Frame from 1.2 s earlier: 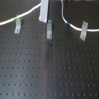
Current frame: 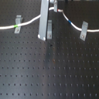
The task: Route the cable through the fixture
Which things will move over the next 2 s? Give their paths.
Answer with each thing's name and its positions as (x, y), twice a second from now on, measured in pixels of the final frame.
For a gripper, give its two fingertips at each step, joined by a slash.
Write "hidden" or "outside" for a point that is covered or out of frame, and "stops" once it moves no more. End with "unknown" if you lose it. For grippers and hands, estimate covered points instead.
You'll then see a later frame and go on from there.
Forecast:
white cable with colored tape: (49, 9) (49, 10) (49, 15) (49, 20) (49, 25)
robot gripper: (56, 12)/(56, 9) (54, 13)/(54, 10) (50, 17)/(50, 15) (45, 22)/(45, 19) (43, 27)/(43, 24)

